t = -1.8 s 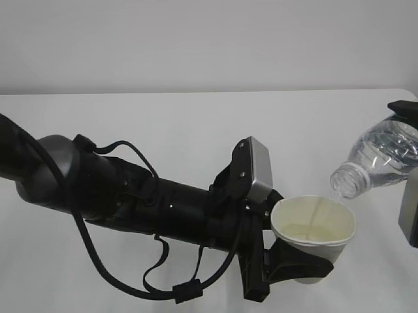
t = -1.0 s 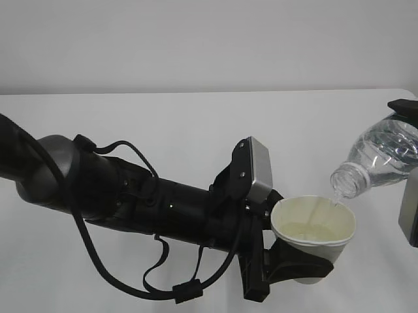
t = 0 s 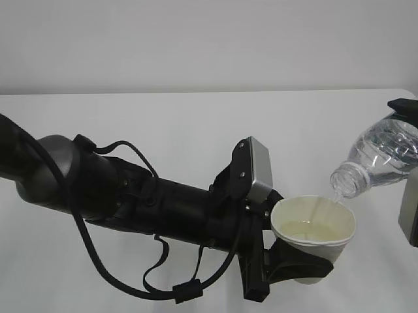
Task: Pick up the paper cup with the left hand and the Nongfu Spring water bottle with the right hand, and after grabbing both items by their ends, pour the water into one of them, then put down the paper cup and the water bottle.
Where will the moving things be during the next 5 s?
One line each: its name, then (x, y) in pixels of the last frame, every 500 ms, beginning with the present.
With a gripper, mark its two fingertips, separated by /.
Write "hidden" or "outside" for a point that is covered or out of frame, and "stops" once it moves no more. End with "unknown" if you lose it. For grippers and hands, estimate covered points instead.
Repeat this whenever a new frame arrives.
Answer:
white paper cup: (313, 237) (313, 237) (313, 237) (313, 237) (313, 237) (313, 237) (313, 237) (313, 237) (313, 237) (312, 233) (311, 225)
clear water bottle with green label: (390, 150) (390, 150) (390, 150) (390, 150) (390, 149) (390, 149) (390, 148) (391, 145) (394, 137) (403, 123) (414, 105)
robot's left gripper: (322, 235)/(332, 268) (322, 235)/(332, 268) (322, 235)/(332, 268) (322, 235)/(332, 268) (322, 235)/(332, 268) (322, 235)/(332, 268) (322, 235)/(332, 268) (322, 235)/(332, 268) (322, 235)/(332, 268) (321, 230)/(333, 262) (321, 226)/(333, 257)
robot's right gripper: (387, 139)/(392, 103) (387, 139)/(392, 104) (387, 138)/(392, 103) (387, 138)/(392, 103) (387, 138)/(392, 102) (387, 137)/(392, 102) (387, 137)/(392, 102) (387, 137)/(393, 102) (384, 133)/(396, 96) (388, 124)/(412, 88) (389, 120)/outside

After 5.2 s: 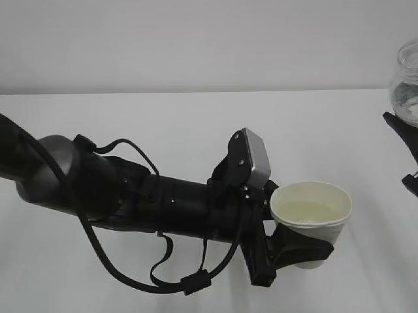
white paper cup: (310, 222) (310, 221) (310, 220) (309, 214) stops
clear water bottle with green label: (417, 98) (417, 94) (417, 95) (417, 104) (415, 127) (405, 155) (399, 163) (386, 153) (374, 144) (365, 136) (365, 136)
robot's left gripper: (320, 221)/(333, 250) (319, 219)/(333, 248) (319, 219)/(332, 248) (317, 211)/(332, 238) stops
robot's right gripper: (389, 115)/outside (389, 105)/outside (391, 97)/outside (388, 104)/outside (392, 126)/outside (379, 157)/(411, 156) (367, 166)/(396, 166) (352, 162)/(379, 161) (340, 147)/(366, 147) (335, 147)/(360, 146) (334, 148)/(361, 145)

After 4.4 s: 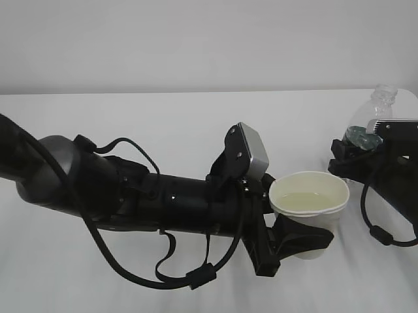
white paper cup: (308, 213) (308, 213) (308, 213) (308, 213) (308, 213) (309, 212) (310, 211) (310, 210) (296, 197) (278, 181) (239, 178)
robot's left gripper: (317, 212)/(332, 239) (317, 212)/(332, 239) (317, 212)/(332, 239) (317, 212)/(332, 239) (317, 212)/(332, 239) (317, 212)/(332, 239) (319, 211)/(334, 238) (319, 211)/(334, 238) (315, 192)/(332, 215) (306, 173)/(323, 195) (246, 178)/(259, 195)
robot's right gripper: (335, 147)/(360, 146) (335, 148)/(361, 145) (335, 147)/(362, 145) (337, 147)/(365, 145) (335, 146)/(367, 144) (331, 148)/(365, 145) (337, 165)/(372, 162) (360, 166)/(400, 163) (381, 179)/outside stops

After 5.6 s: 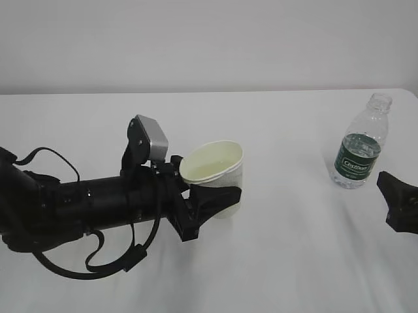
white paper cup: (215, 177) (173, 161) (136, 146) (100, 135) (84, 145) (101, 142) (105, 149) (106, 153) (106, 155) stops
robot's left gripper: (224, 176)/(238, 193) (178, 160)/(197, 172) (138, 144)/(160, 150) (101, 139)/(125, 140) (83, 150)/(107, 151) (101, 147)/(124, 148) (106, 154)/(127, 154) (106, 158)/(128, 158) (102, 158)/(133, 159) (98, 155)/(131, 155) (85, 169)/(119, 169)

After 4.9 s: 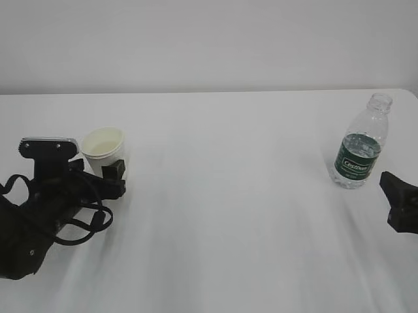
robot's left gripper: (90, 166)/(123, 166) (68, 177)/(103, 177) (52, 145)/(88, 145) (39, 90)/(76, 87) (41, 12)/(80, 5) outside outside outside stops
robot's right gripper: (384, 180)/outside (372, 183)/(411, 174) (364, 174)/(403, 163) (380, 92)/outside outside outside outside stops

